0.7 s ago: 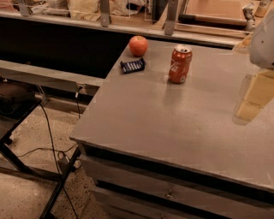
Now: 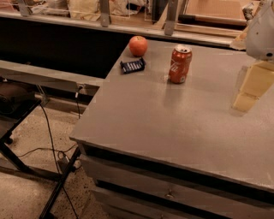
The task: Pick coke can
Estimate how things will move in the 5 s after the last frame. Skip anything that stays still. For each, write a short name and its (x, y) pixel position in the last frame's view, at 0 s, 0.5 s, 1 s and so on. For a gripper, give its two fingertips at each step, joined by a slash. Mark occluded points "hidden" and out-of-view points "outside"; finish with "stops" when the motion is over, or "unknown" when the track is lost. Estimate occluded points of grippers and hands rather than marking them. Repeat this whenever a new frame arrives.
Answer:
robot gripper: (236, 113)/(231, 46) (222, 89)/(225, 32) (208, 65)/(219, 18) (198, 60)/(212, 19) (188, 61)/(206, 26) (182, 64)/(195, 40) (179, 64)/(188, 48) (178, 64)/(184, 53) (180, 65)/(185, 56) (181, 67)/(186, 58) (183, 69)/(189, 56)

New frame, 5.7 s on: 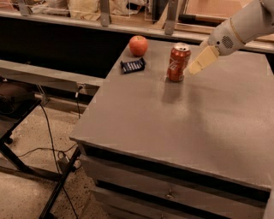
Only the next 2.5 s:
red coke can: (179, 62) (178, 62) (177, 62) (177, 63) (176, 64) (186, 58)
robot gripper: (187, 73)/(194, 51) (182, 71)/(190, 48) (175, 68)/(185, 45) (171, 66)/(179, 50) (170, 64)/(177, 53) (181, 57)/(187, 47)

